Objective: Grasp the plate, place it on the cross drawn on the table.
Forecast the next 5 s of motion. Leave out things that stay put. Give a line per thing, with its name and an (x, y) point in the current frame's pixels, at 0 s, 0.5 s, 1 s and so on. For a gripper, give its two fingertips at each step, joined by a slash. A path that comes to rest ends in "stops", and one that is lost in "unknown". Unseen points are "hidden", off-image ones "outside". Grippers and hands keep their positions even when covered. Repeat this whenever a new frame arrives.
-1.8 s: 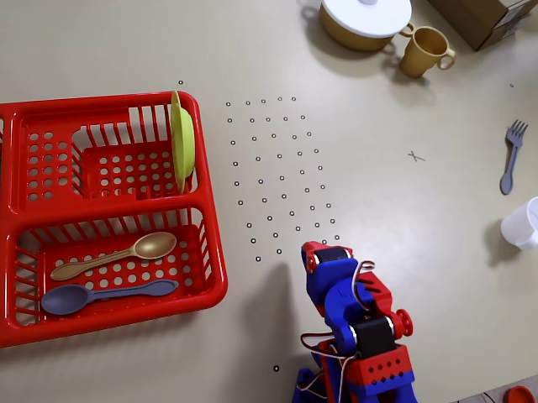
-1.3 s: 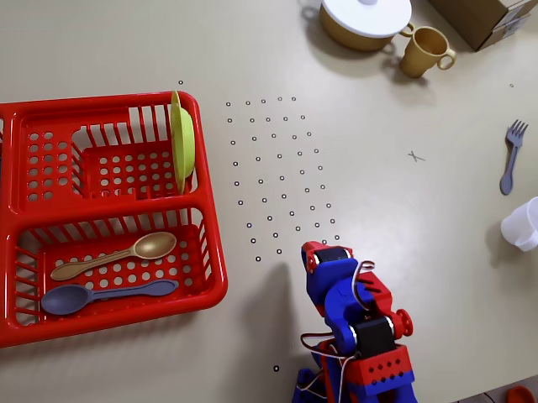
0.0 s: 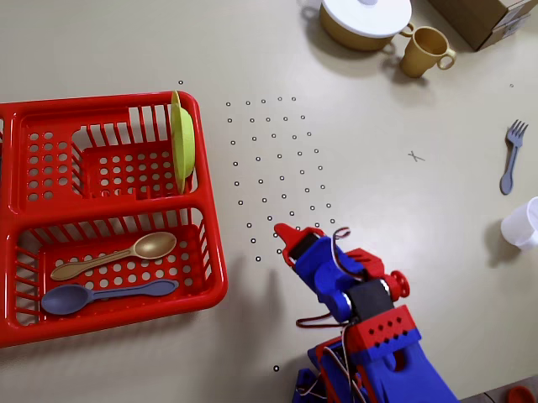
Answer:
green plate: (182, 143) (182, 143) (182, 143) (182, 143) (181, 142) (173, 144) (168, 147) (167, 142) (154, 121) (210, 74) (303, 65)
red dish rack: (101, 215) (101, 215) (101, 215) (101, 215) (101, 215) (106, 233) (109, 244) stops
gold spoon: (118, 255) (118, 255) (118, 255) (118, 255) (118, 255) (130, 266) (138, 274) stops
blue-grey spoon: (105, 295) (105, 295) (105, 295) (105, 295) (106, 295) (124, 307) (136, 315) stops
red and blue gripper: (277, 226)/(290, 252) (232, 198)/(254, 216) (188, 170)/(219, 180) (162, 159)/(198, 162) (159, 158)/(192, 157) (168, 155)/(186, 154) (174, 154)/(182, 153) (171, 149)/(178, 148) (157, 131)/(165, 131) (215, 83)/(222, 90) (309, 71)/(312, 80)

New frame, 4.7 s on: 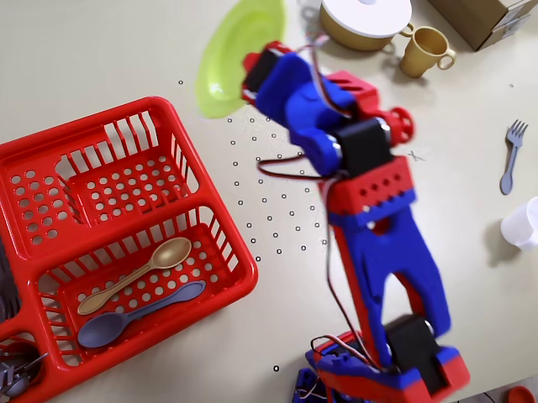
green plate: (240, 54) (345, 72) (429, 99) (419, 141) (412, 155) (411, 158) (411, 156) stops
red and blue gripper: (246, 61)/(251, 71) (350, 78)/(352, 86) (434, 103)/(433, 109) (427, 140)/(427, 146) (418, 153)/(418, 161) (412, 160)/(414, 170) (390, 149)/(392, 162) (367, 136)/(369, 154) (333, 146)/(332, 156) (323, 180)/(320, 186) (321, 212)/(319, 218)

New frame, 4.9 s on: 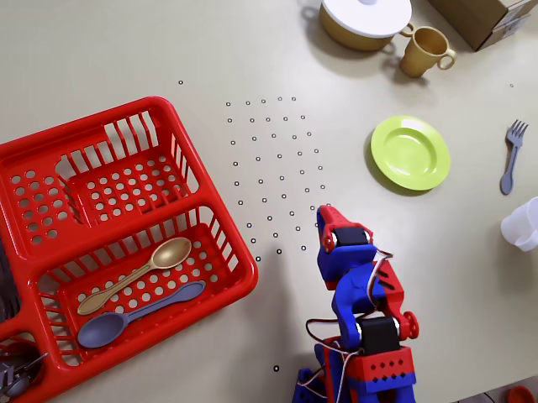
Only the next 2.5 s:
red and blue gripper: (322, 207)/(319, 212) (319, 236)/(316, 242) (315, 240)/(314, 246) (313, 239)/(311, 245) stops

